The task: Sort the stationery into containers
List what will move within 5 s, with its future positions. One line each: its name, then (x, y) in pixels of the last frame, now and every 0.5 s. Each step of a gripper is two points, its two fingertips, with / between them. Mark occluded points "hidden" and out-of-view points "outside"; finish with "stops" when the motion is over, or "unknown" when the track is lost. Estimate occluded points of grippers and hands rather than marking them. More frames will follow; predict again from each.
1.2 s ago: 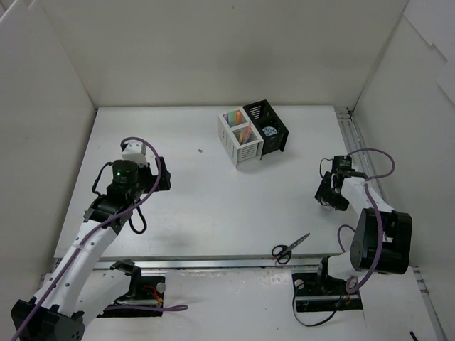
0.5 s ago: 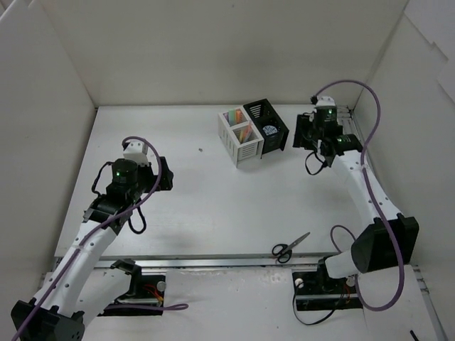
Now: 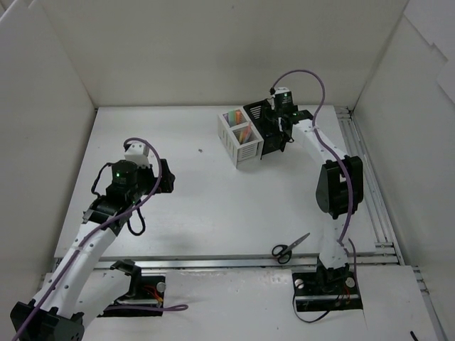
black-handled scissors: (289, 249) (289, 249) (289, 249) (289, 249) (289, 249) (284, 249) (268, 227) (264, 152) (255, 111) stops
robot's left gripper: (148, 177)/(173, 176) (147, 178)/(173, 178) (149, 178)/(174, 178) (155, 183)/(179, 184) (155, 184)/(179, 185) (153, 185)/(178, 186) (152, 184)/(177, 185) (150, 181)/(176, 182) (148, 178)/(174, 178) stops
robot's right gripper: (265, 130)/(276, 129) (263, 129)/(280, 127) (268, 167)/(292, 165) (256, 244)/(279, 236) (262, 261)/(276, 254) (269, 258)/(273, 256) (260, 241)/(260, 241) (254, 150)/(254, 150) (246, 94)/(246, 94) (254, 96)/(254, 96) (256, 94)/(257, 104)

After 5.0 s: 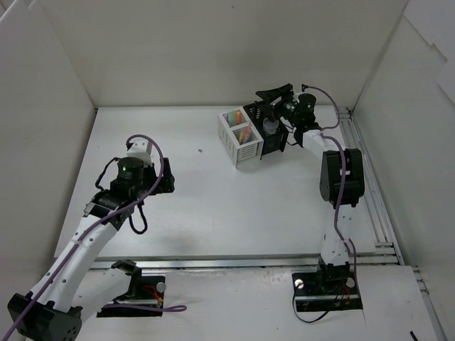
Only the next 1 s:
robot's left gripper: (147, 180)/(173, 178) (143, 179)/(170, 177) (131, 188)/(157, 182)
robot's right gripper: (256, 94)/(257, 104) (264, 89)/(274, 103) (301, 151)/(319, 164)

